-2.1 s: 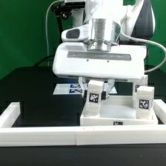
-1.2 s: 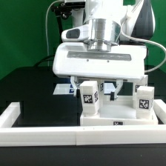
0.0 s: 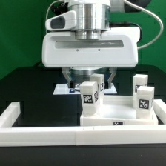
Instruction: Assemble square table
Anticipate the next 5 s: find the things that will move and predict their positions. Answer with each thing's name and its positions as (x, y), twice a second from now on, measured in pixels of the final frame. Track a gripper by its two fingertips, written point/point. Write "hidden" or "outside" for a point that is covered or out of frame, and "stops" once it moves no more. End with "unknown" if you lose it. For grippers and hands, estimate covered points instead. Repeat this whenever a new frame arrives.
gripper: (75, 88)/(105, 88) (74, 88)/(103, 88) (84, 88)/(97, 88) (84, 88)/(97, 88) (87, 87)/(99, 89) (93, 86)/(101, 90) (90, 84)/(105, 93) (85, 86)/(110, 92) (81, 89)/(110, 90) (77, 92)/(106, 89) (73, 94)/(100, 87)

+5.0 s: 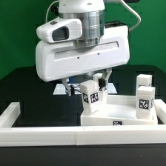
white square tabletop with attached legs: (120, 109) (119, 110) (115, 111) (115, 111) (116, 110) stops
gripper: (73, 94)/(100, 87) (73, 94)/(99, 87) (80, 92)/(92, 89) (79, 91)/(92, 90) (83, 91)/(96, 92) (85, 90)/(96, 93) (88, 90)/(95, 94) (88, 89)/(97, 97) (85, 90)/(104, 98) (81, 92)/(107, 96) (77, 95)/(107, 95)

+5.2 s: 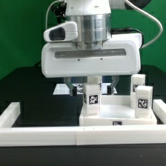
white table leg: (92, 100) (91, 100) (90, 99) (89, 99) (90, 100) (94, 100) (96, 100) (97, 101) stops
gripper: (76, 95)/(106, 94) (74, 95)/(103, 92) (81, 95)/(95, 93) (81, 94)/(95, 94) (84, 94)/(97, 96) (88, 94)/(97, 97) (92, 93)/(96, 98) (91, 93)/(97, 99) (91, 93)/(110, 100) (88, 95)/(115, 98) (86, 96)/(116, 97)

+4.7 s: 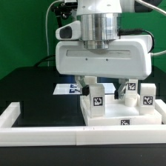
white table leg: (97, 101) (97, 101) (95, 100) (93, 100) (92, 100) (95, 101) (100, 101) (104, 101) stops
white square tabletop with attached legs: (120, 108) (120, 108) (118, 109) (116, 109) (116, 109) (119, 109) (121, 108) stops
gripper: (87, 95)/(116, 98) (84, 96)/(114, 96) (78, 98)/(107, 96) (86, 97)/(99, 96) (85, 97)/(99, 97) (86, 97)/(98, 99) (94, 96)/(103, 99) (96, 96)/(104, 101) (91, 95)/(109, 102) (85, 97)/(111, 101) (85, 98)/(115, 99)

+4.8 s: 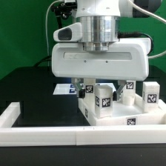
gripper: (84, 98)/(113, 100) (87, 99)/(118, 99) (87, 99)/(116, 98) (95, 99)/(108, 98) (95, 99)/(108, 99) (94, 99)/(108, 100) (97, 98)/(108, 100) (100, 97)/(107, 100) (100, 97)/(108, 102) (89, 98)/(110, 103) (88, 99)/(115, 102)

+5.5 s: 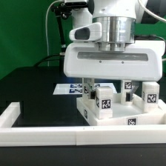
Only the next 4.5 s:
white square tabletop with attached legs: (121, 108) (121, 108) (121, 108) (120, 108) (120, 108) (120, 108) (120, 108) (120, 108) (123, 108) (128, 110)
gripper: (95, 99)/(126, 101) (92, 99)/(121, 99) (89, 100)/(116, 99) (96, 99)/(109, 99) (96, 99)/(109, 100) (98, 99)/(111, 100) (100, 99)/(110, 101) (101, 99)/(109, 101) (104, 98)/(107, 101) (107, 99)/(105, 101)

